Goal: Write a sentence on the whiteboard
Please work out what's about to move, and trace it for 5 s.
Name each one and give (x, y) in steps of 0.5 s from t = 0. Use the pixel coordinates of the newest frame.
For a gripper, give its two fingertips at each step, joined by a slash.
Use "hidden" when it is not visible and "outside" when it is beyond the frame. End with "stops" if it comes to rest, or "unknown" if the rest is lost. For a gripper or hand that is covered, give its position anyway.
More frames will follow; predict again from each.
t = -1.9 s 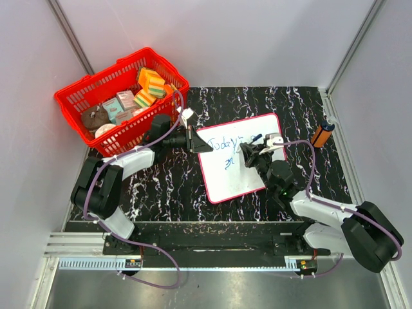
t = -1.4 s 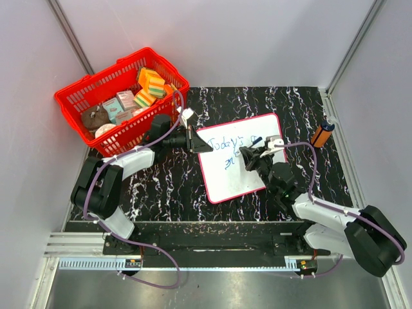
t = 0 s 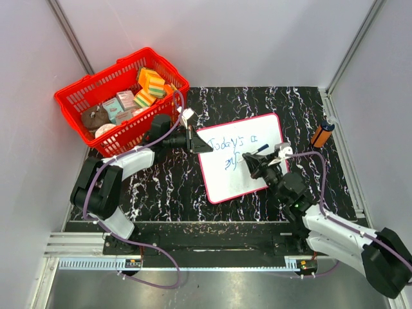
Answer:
white marker with blue cap: (254, 153) (249, 150) (250, 147) (254, 148) (254, 149) (253, 149) (256, 149) (260, 149) (258, 148) stops
robot's right gripper: (246, 153)/(246, 153) (241, 149)/(241, 149) (244, 147)/(244, 147) (248, 148)/(248, 148) (248, 149)/(248, 149) (247, 149)/(247, 149) (252, 148)/(252, 148) (255, 148)/(255, 148) (253, 148)/(253, 148) (251, 145)/(251, 145) (250, 145)/(250, 145)

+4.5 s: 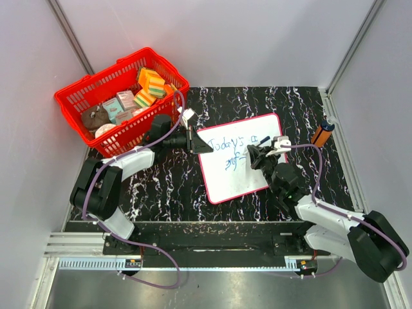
white marker with blue cap: (257, 145) (256, 148) (256, 151) (257, 153) (260, 154) (279, 148) (283, 147) stops
robot's left gripper: (212, 150)/(212, 150) (212, 151)/(212, 151) (212, 151)/(212, 151) (212, 151)/(212, 151) (212, 151)/(212, 151) (212, 151)/(212, 151) (212, 153)/(212, 153) (214, 160)/(214, 160) (205, 162)/(211, 164) (196, 163)/(208, 168) (189, 153)/(205, 160)
robot's right gripper: (251, 145)/(251, 145) (250, 146)/(250, 146) (249, 151)/(249, 151) (251, 154)/(251, 154) (255, 154)/(255, 154) (271, 145)/(271, 145) (276, 144)/(276, 144) stops

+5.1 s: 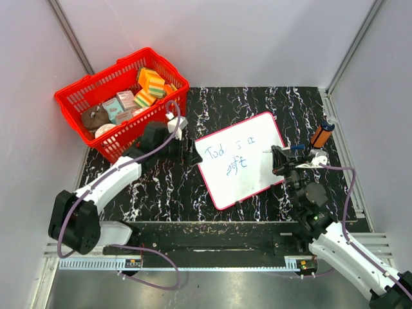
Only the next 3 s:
white marker with blue cap: (283, 149) (275, 147) (270, 146) (276, 150) (288, 167) (286, 185) (285, 193)
robot's left gripper: (186, 153)/(201, 158) (171, 148)/(188, 151) (151, 142)/(171, 145) (151, 153)/(170, 154) (149, 165)/(168, 165) stops
robot's right gripper: (275, 146)/(275, 146) (266, 144)/(266, 144) (264, 146)/(264, 146) (267, 151)/(267, 151) (278, 168)/(278, 168) (279, 188)/(279, 188) (272, 183)/(282, 200)

